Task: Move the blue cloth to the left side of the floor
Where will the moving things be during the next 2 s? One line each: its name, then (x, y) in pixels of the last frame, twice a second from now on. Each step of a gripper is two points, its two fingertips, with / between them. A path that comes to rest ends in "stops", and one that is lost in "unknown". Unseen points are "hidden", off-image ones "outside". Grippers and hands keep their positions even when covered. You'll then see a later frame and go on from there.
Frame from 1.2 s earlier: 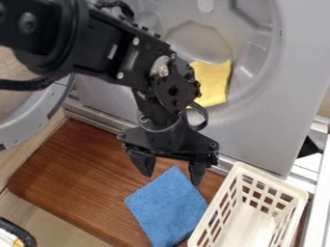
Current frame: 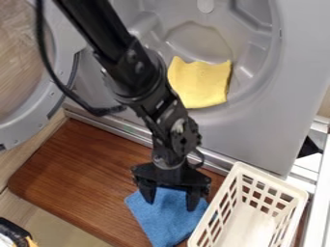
blue cloth: (167, 208) (167, 208) (150, 199) (127, 190) (97, 182)
black robot gripper: (151, 203)/(191, 210) (156, 211)/(194, 218) (139, 203)/(175, 207) (115, 193)/(150, 192) (85, 186)/(120, 180)

